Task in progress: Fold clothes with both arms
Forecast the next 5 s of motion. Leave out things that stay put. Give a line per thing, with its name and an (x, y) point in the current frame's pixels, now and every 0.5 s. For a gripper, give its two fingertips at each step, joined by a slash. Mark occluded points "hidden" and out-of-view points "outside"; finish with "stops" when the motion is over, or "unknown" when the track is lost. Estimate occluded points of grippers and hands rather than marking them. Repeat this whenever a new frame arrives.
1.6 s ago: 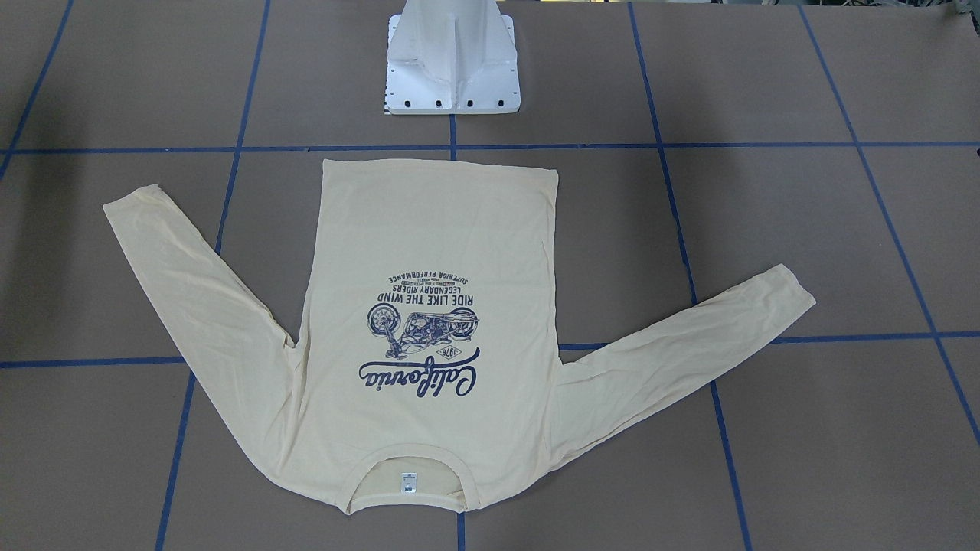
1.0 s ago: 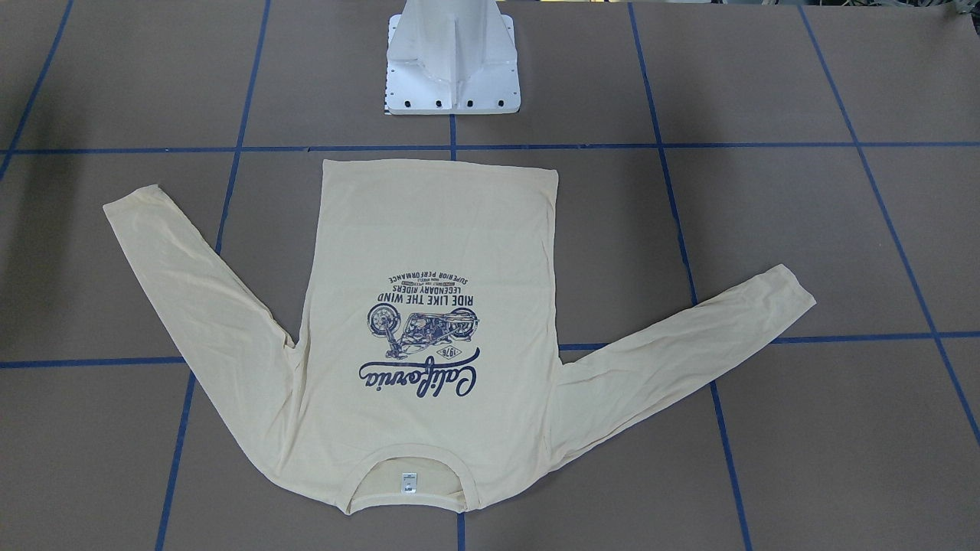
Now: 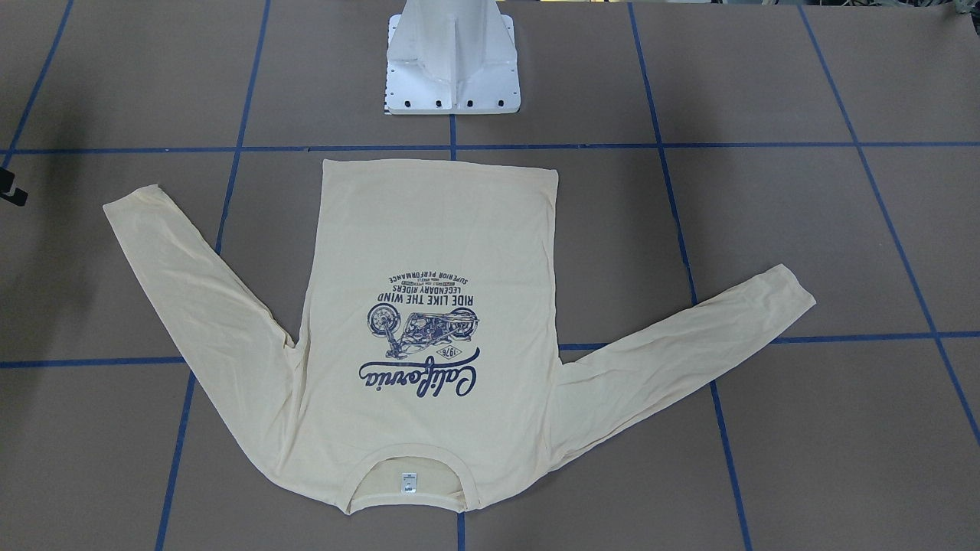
robot's right gripper: (23, 201)/outside (78, 203)/(32, 203) (105, 212)/(66, 205) (118, 216)/(80, 208) (121, 215)/(84, 207) (124, 210)/(89, 202) (112, 202)/(109, 202) (108, 190)/(108, 190) (112, 198)/(107, 197) (121, 208)/(95, 202) (118, 210)/(99, 206)

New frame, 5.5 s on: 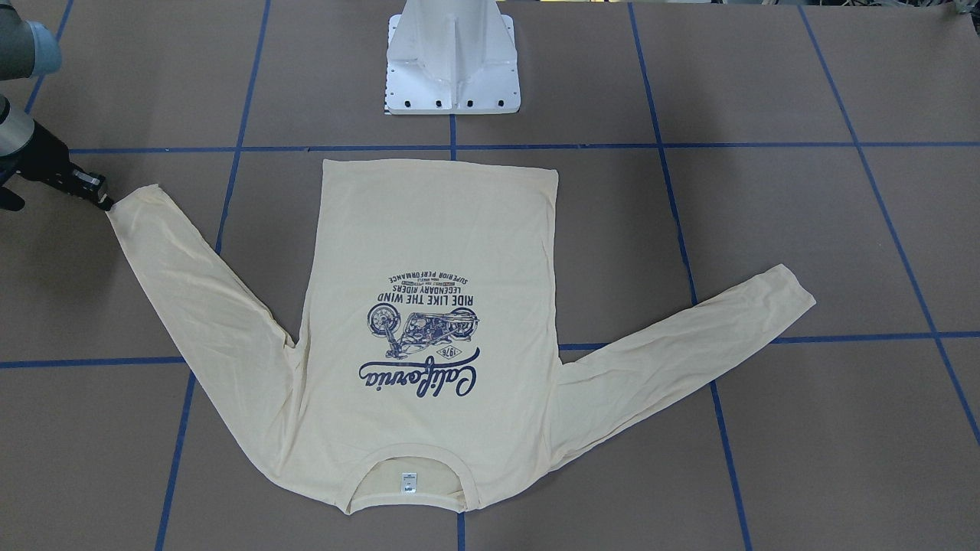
cream long-sleeve printed shirt: (432, 337) (432, 337) (438, 340) (446, 343) (454, 343) (462, 343) stops
robot's left gripper: outside outside outside outside outside outside outside/(975, 138) (963, 191)/(908, 173) (909, 263)/(858, 251) (866, 289)/(820, 279) (831, 298)/(804, 291)
robot's right gripper: (110, 207)/(110, 207) (110, 203)/(110, 203) (135, 231)/(135, 231) (225, 265)/(225, 265) (403, 309)/(403, 309) (544, 352)/(544, 352) (604, 351)/(593, 350) (636, 347)/(574, 334) (476, 339)/(421, 319) (293, 322)/(244, 306) (252, 311)/(201, 296)

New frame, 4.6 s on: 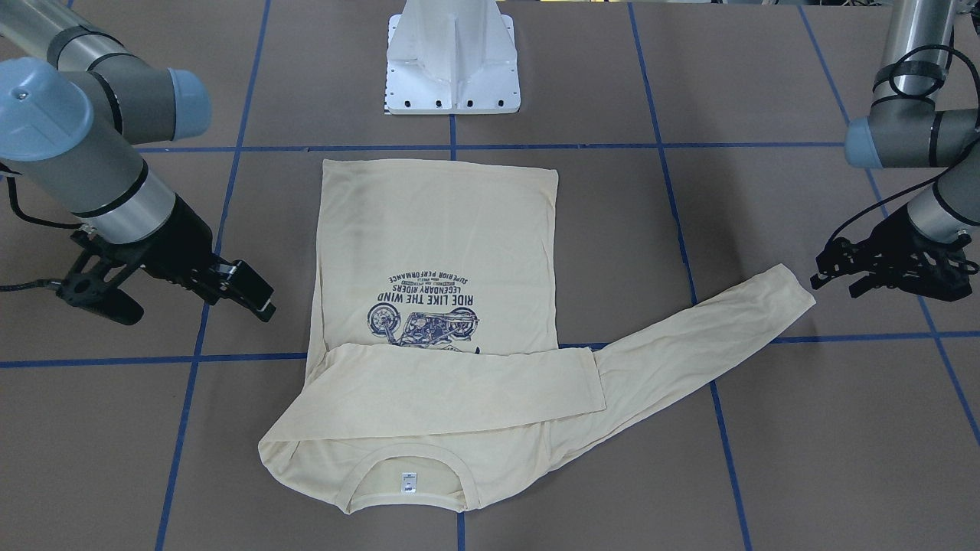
cream long-sleeve printed shirt: (465, 343) (465, 343) (465, 343) (462, 343) (457, 343) (446, 343) (435, 343) stops
robot's left gripper: (854, 294)/(812, 285) (826, 298)/(802, 293) (816, 302)/(798, 297) (801, 298)/(801, 298) (733, 282)/(733, 282) (572, 283)/(572, 283) (398, 322)/(398, 322) (334, 328)/(334, 328) (304, 333)/(302, 334) (296, 323)/(261, 334) (366, 267)/(307, 275)
robot's right gripper: (270, 317)/(221, 302) (251, 311)/(200, 295) (250, 312)/(199, 296) (245, 312)/(195, 296) (199, 313)/(148, 297) (132, 310)/(78, 297) (110, 304)/(55, 292) (100, 303)/(44, 291) (95, 303)/(39, 291) (101, 302)/(45, 289) (205, 265)/(161, 248)

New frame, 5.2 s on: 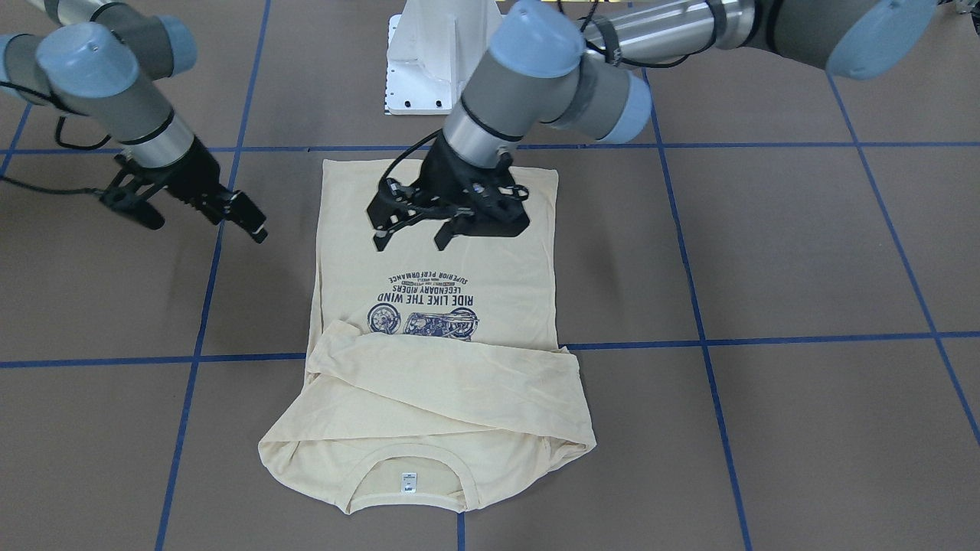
robot's left gripper: (430, 250)/(373, 250) (533, 233)/(482, 227) (547, 232)/(497, 227) (547, 232)/(497, 226) (547, 233)/(497, 227) (551, 235)/(501, 231) (568, 206)/(521, 208) (570, 171)/(530, 176) (561, 168)/(529, 173) (554, 170)/(525, 175) (552, 174)/(528, 178)
robot's right gripper: (258, 241)/(218, 224) (324, 186)/(291, 168) (335, 172)/(305, 154) (339, 168)/(311, 151) (336, 169)/(317, 157) (327, 160)/(327, 160) (316, 150)/(316, 150) stops

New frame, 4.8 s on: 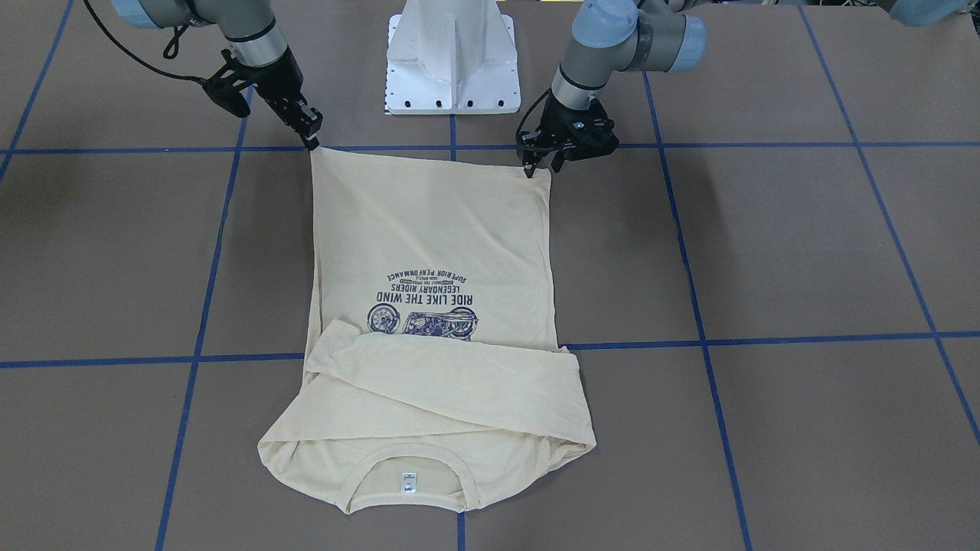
cream long-sleeve printed shirt: (429, 340) (429, 337) (429, 331) (433, 285) (434, 262) (434, 265) (434, 277) (435, 297) (436, 317) (438, 329) (441, 335)
robot's left gripper: (552, 172)/(526, 177) (546, 176)/(533, 178) (549, 161)/(549, 161) (549, 119)/(549, 119) (543, 86)/(542, 86) (524, 91)/(523, 91) (539, 191)/(538, 191) (567, 290)/(567, 290) (577, 344)/(577, 344) (578, 379)/(577, 379) (583, 382)/(583, 382)
robot's right gripper: (314, 149)/(314, 148) (314, 148)/(314, 148) (314, 145)/(314, 145) (313, 107)/(312, 107) (311, 79)/(311, 79) (297, 99)/(297, 99) (296, 173)/(296, 173) (285, 268)/(285, 268) (282, 333)/(281, 332) (293, 374)/(293, 374) (291, 388)/(291, 388)

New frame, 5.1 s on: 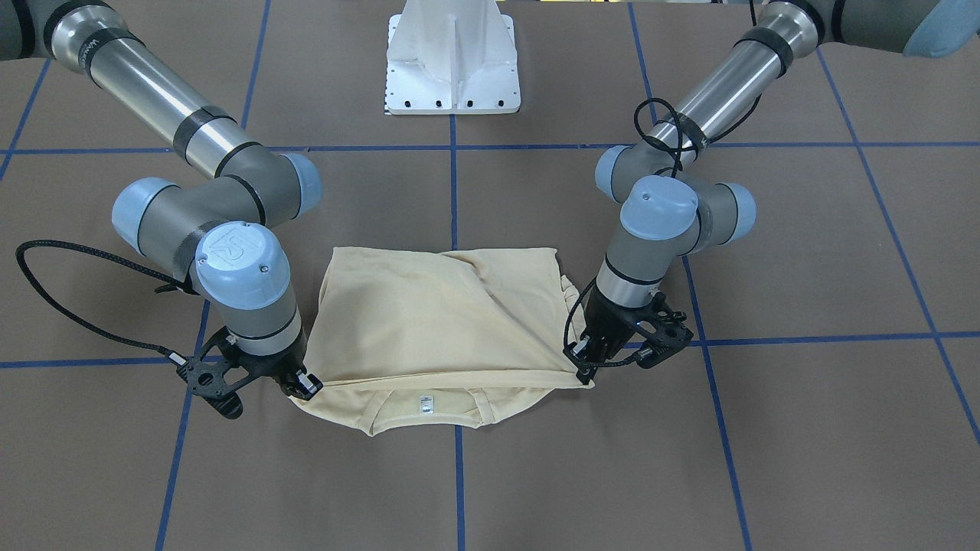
cream long-sleeve printed shirt: (441, 335) (442, 335) (442, 335) (442, 335) (442, 335) (441, 335) (441, 335) (425, 307) (409, 278) (392, 250) (384, 236)
robot's left gripper: (583, 382)/(583, 382) (582, 381)/(582, 381) (586, 381)/(579, 384) (607, 386)/(590, 393) (633, 364)/(616, 368) (646, 358)/(629, 363) (664, 361)/(647, 365) (687, 359)/(669, 362) (688, 357)/(670, 360) (677, 348)/(659, 350) (645, 314)/(626, 314)
robot's right gripper: (291, 389)/(291, 389) (296, 399)/(296, 399) (300, 408)/(294, 403) (307, 399)/(285, 380) (326, 312)/(305, 292) (345, 270)/(326, 250) (345, 264)/(329, 248) (339, 258)/(338, 257) (334, 225)/(334, 225) (332, 122)/(332, 122) (334, 89)/(318, 74)

